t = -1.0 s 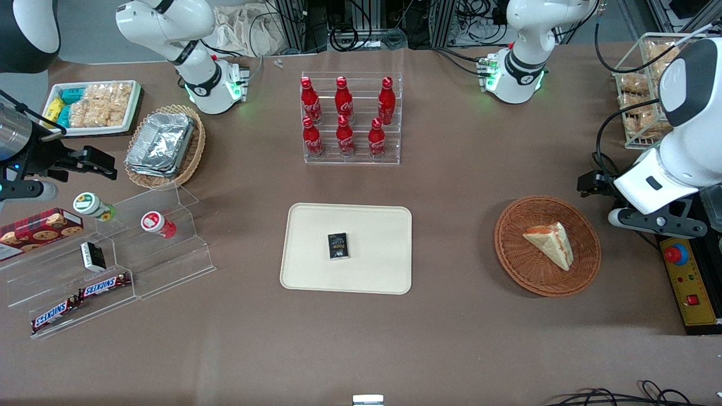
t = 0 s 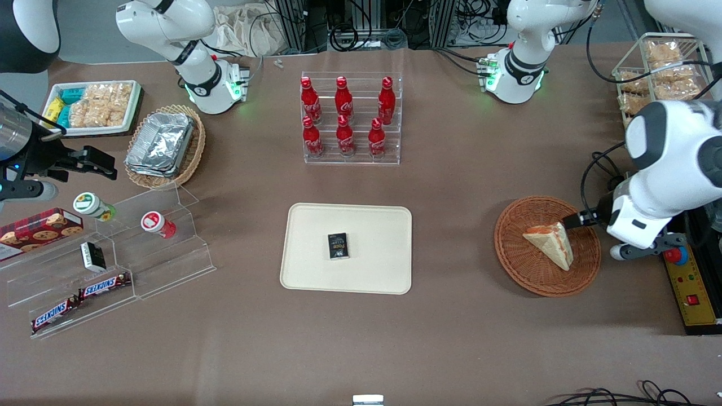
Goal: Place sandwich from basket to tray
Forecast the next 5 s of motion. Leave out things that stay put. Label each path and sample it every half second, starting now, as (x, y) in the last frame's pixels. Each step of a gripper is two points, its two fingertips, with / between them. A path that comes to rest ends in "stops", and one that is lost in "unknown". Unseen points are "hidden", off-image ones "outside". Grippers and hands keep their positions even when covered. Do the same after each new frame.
wrapped triangular sandwich: (551, 244) (551, 244) (551, 244) (550, 245) (542, 244) (521, 235) (501, 226) hidden hidden hidden hidden
gripper: (571, 230)/(606, 221) (553, 247)/(575, 225) (553, 253)/(570, 230) (548, 253)/(561, 231) (555, 251)/(561, 241) (559, 238)/(565, 233) (499, 220)/(507, 219) (408, 231)/(416, 231) (394, 240)/(401, 240) (391, 245)/(398, 244) (383, 249)/(412, 246)

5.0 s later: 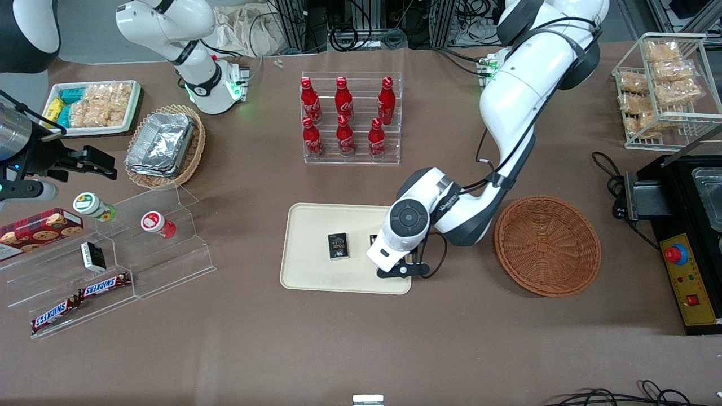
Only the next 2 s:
gripper: (383, 249)/(410, 246) (423, 246)/(458, 238) (489, 227)/(527, 215) (547, 208)/(587, 205) (564, 204)/(606, 205)

